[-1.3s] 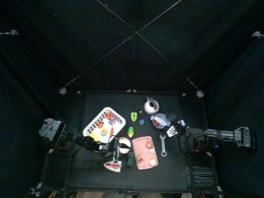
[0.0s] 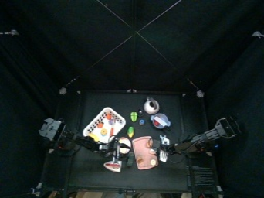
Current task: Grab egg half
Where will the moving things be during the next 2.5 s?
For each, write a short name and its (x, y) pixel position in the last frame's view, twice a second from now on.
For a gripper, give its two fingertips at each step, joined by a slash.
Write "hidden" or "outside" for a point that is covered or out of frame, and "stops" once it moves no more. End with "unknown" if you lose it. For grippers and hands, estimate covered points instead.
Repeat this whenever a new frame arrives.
robot's right gripper: (155, 156)/(156, 148) (151, 157)/(152, 149) (151, 158)/(152, 149) (151, 157)/(152, 149) (151, 156)/(152, 149) (148, 155)/(149, 147)

